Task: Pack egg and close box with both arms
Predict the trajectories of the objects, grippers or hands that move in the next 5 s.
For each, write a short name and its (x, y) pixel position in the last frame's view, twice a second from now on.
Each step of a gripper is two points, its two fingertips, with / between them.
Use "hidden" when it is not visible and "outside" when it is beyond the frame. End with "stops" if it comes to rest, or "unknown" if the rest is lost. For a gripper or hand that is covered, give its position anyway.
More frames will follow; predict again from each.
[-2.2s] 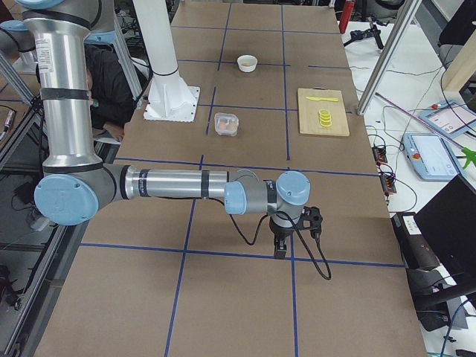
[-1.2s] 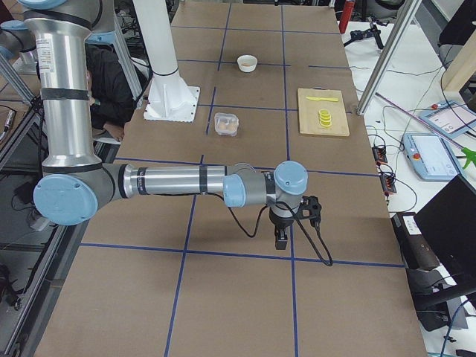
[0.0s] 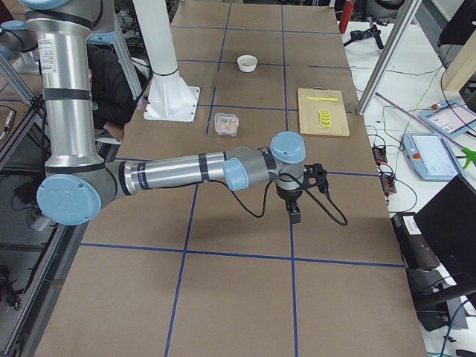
brown egg: (247, 64) (247, 64) (247, 64) (247, 64) (247, 64) (247, 64) (247, 64) (247, 64) (250, 61) (254, 63) (258, 69)
robot's left gripper: outside (271, 23)/(263, 24) (255, 41)/(251, 45) (247, 52)/(245, 57) (246, 56)/(244, 61) (243, 59)/(241, 64) (243, 61)/(241, 66) (243, 63)/(241, 67) (245, 61)/(243, 65) (260, 53)/(257, 57) (269, 60)/(264, 63)

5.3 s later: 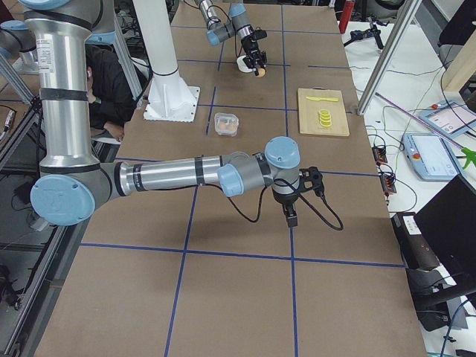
brown egg: (260, 72) (252, 86) (243, 100) (237, 111) (235, 115) (233, 119) stops
robot's left gripper: (264, 68)/(259, 70) (254, 84)/(246, 86) (249, 100)/(241, 103) (246, 107)/(238, 110) (245, 108)/(237, 111) (245, 108)/(235, 111) (245, 107)/(234, 111) (251, 101)/(234, 106) (265, 87)/(250, 92) (287, 53)/(276, 59) (299, 12)/(289, 22)

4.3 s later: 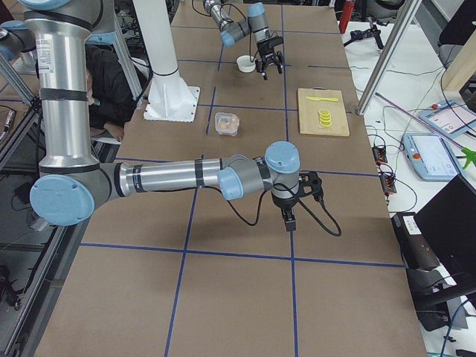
robot's left gripper: (281, 66)/(269, 73) (299, 21)/(288, 30) outside/(284, 8) outside outside outside stops
robot's right gripper: (284, 203)/(289, 227) (283, 206)/(288, 229) (283, 205)/(289, 228) (283, 197)/(289, 220) (274, 174)/(280, 194) (259, 153)/(260, 162) (245, 131)/(245, 133) (241, 115)/(240, 118) (241, 110)/(241, 112) (242, 95)/(241, 97) (238, 109)/(237, 111)

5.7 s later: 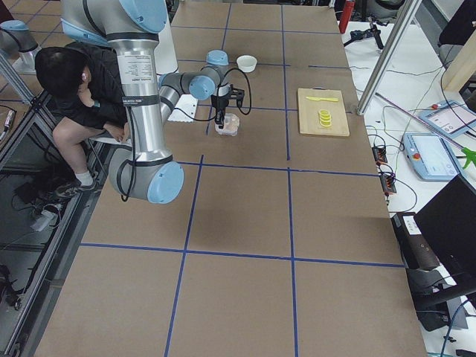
robot's right gripper: (221, 127)/(221, 129) (221, 118)/(221, 119) (223, 117)/(223, 118) (227, 123)/(227, 124) (239, 145)/(239, 146) (256, 190)/(257, 192) (248, 215)/(249, 232) (241, 228)/(241, 253) stops

